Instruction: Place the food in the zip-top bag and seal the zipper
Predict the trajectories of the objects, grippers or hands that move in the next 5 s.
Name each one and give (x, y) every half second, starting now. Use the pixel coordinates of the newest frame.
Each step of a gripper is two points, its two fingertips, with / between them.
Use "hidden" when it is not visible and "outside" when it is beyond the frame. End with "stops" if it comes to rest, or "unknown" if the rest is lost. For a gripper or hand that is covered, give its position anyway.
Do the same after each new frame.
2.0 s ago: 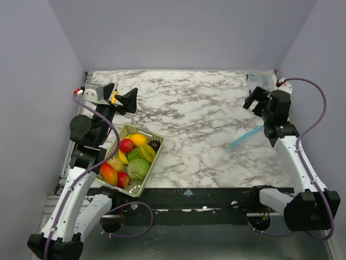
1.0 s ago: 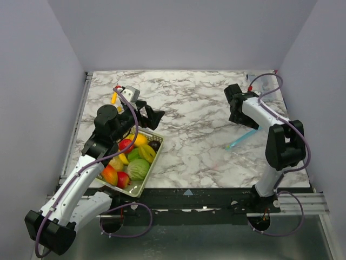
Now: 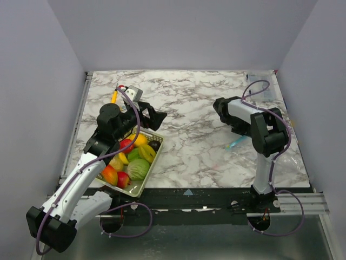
clear zip-top bag with blue zipper: (264, 154) (262, 152) (247, 140) (233, 130) (228, 128) (228, 128) (228, 128) (228, 128) (227, 129) (222, 131) (217, 131)
yellow star fruit: (147, 153) (147, 153) (147, 153) (147, 153) (147, 153) (147, 153) (147, 153) (147, 154) (149, 153) (153, 143) (182, 122)
robot's left gripper: (150, 104)/(167, 113) (151, 105)/(167, 113) (153, 107)/(169, 115) (156, 110)/(172, 116) (149, 124)/(165, 123) (127, 156)/(143, 148) (133, 154)/(150, 148) (136, 149)/(153, 145) (143, 149)/(151, 148) (146, 137)/(154, 137) (176, 118)/(180, 117)
robot's right gripper: (246, 135)/(254, 137) (251, 136)/(251, 136) (235, 128)/(235, 128) (220, 119)/(220, 119) (215, 119)/(215, 119) (216, 118)/(216, 118) (216, 119)/(216, 119) (216, 119)/(216, 119) (215, 119)/(215, 119) (211, 122)/(211, 122) (206, 122)/(206, 122)

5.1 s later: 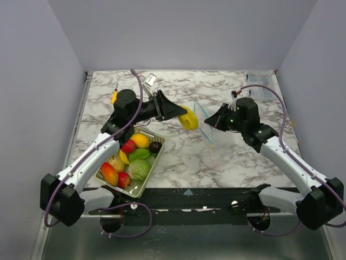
clear zip-top bag with blue zipper: (216, 132) (213, 132) (212, 133) (209, 134) (205, 134) (200, 134) stops
yellow star fruit: (188, 118) (198, 113) (198, 115) (196, 121) (195, 128) (193, 137) (191, 139) (195, 140) stops
dark purple round fruit: (155, 147) (155, 147) (155, 147) (155, 147) (155, 147) (155, 147) (155, 147) (155, 147) (155, 148) (154, 147) (156, 140)
robot's left gripper: (182, 111)/(186, 110) (194, 105)/(198, 104) (195, 106)/(200, 105) (191, 115)/(196, 115) (186, 116)/(200, 115) (165, 123)/(180, 126) (143, 144)/(159, 144) (144, 147)/(156, 141) (147, 149)/(159, 142) (148, 150)/(159, 144) (144, 141)/(155, 136)

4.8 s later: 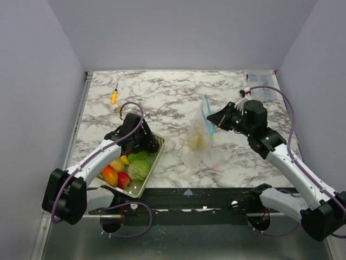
dark purple round fruit: (153, 147) (162, 128) (191, 109) (201, 110) (200, 116) (196, 127) (194, 135) (195, 137) stops
yellow pear: (116, 164) (116, 164) (116, 164) (116, 164) (116, 164) (116, 164) (116, 164) (116, 164) (116, 164) (120, 162) (123, 160)
red apple: (127, 147) (127, 147) (127, 147) (127, 147) (127, 147) (127, 147) (127, 147) (127, 147) (127, 147) (130, 148) (134, 148)
green star fruit: (138, 155) (138, 155) (138, 155) (138, 155) (138, 155) (138, 155) (138, 155) (138, 155) (138, 155) (143, 153) (149, 151)
red-orange mango: (109, 174) (109, 174) (109, 174) (109, 174) (109, 174) (109, 174) (109, 174) (110, 175) (110, 175) (114, 173) (118, 170)
robot's left gripper: (146, 148)/(157, 142) (155, 128)/(164, 126) (187, 103)/(192, 107) (199, 106)/(206, 108) (192, 111)/(204, 115) (175, 111)/(189, 119) (142, 129)/(160, 132) (113, 157)/(131, 145) (99, 171)/(113, 155) (100, 175)/(112, 159) (108, 169)/(114, 160)

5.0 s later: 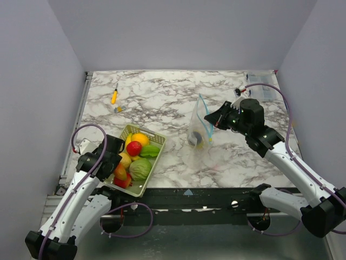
clear zip-top bag with blue zipper: (200, 133) (200, 133) (200, 133) (200, 133) (200, 133) (199, 133) (199, 133) (199, 133) (198, 133) (196, 139) (197, 140)
green cabbage: (140, 169) (140, 169) (140, 169) (140, 169) (140, 169) (140, 169) (141, 170) (136, 167) (148, 147) (185, 108) (194, 108)
yellow pear: (123, 160) (128, 146) (133, 148) (134, 149) (134, 149) (134, 149) (134, 149) (133, 148) (133, 151) stops
red apple: (134, 148) (141, 146) (156, 143) stops
red-orange mango: (118, 170) (119, 159) (123, 162) (123, 162) hidden hidden hidden hidden (115, 167) stops
robot's left gripper: (109, 169)/(115, 160) (110, 153)/(118, 146) (114, 160)/(130, 148) (115, 158)/(127, 149) (123, 163)/(141, 154) (129, 174)/(145, 160) (134, 178)/(148, 163) (135, 172)/(140, 166) (149, 148)/(154, 144) (183, 108)/(187, 111) (190, 111)/(195, 111)
robot's right gripper: (206, 117)/(206, 117) (206, 117)/(206, 117) (206, 117)/(206, 117) (205, 117)/(205, 117) (205, 117)/(205, 117) (204, 117)/(204, 117) (204, 117)/(204, 117) (204, 117)/(204, 117) (204, 118)/(204, 118) (196, 122)/(196, 122) (198, 121)/(198, 121)

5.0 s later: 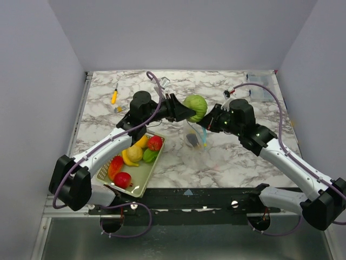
yellow star fruit: (197, 141) (203, 143) (201, 140) (200, 135) hidden (191, 134) (187, 135) stops
dark purple round fruit: (192, 140) (195, 142) (194, 143) (192, 142) hidden (189, 141) (185, 141) stops
green cabbage: (195, 108) (186, 120) (187, 126) (186, 133) (189, 138) (204, 145) (200, 149) stops
yellow pear: (135, 153) (136, 155) (136, 155) (136, 155) (136, 155) (136, 155) (136, 155) (136, 155) (136, 155) (141, 142) (161, 131)
robot's left gripper: (190, 111)/(195, 112) (181, 123)/(186, 124) (179, 126)/(187, 127) (175, 132)/(188, 137) (170, 122)/(184, 130) (156, 126)/(172, 133) (130, 145)/(148, 142) (126, 155)/(141, 148) (128, 153)/(140, 148) (130, 139)/(142, 135) (158, 126)/(166, 128)

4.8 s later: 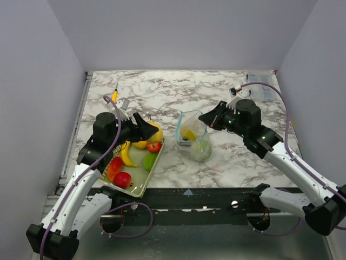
yellow pear: (153, 133) (173, 129) (188, 129) (190, 136) stops
red apple: (154, 146) (154, 146) (154, 146) (154, 146) (154, 146) (154, 146) (154, 146) (154, 146) (153, 138) (166, 133) (182, 133)
robot's left gripper: (147, 129)/(157, 128) (175, 125)/(183, 128) (184, 119)/(195, 123) (178, 122)/(192, 127) (150, 130)/(167, 136) (141, 144)/(156, 141) (145, 145)/(159, 140) (147, 148)/(158, 143) (146, 143)/(156, 139) (159, 129)/(166, 129) (179, 130)/(186, 132)

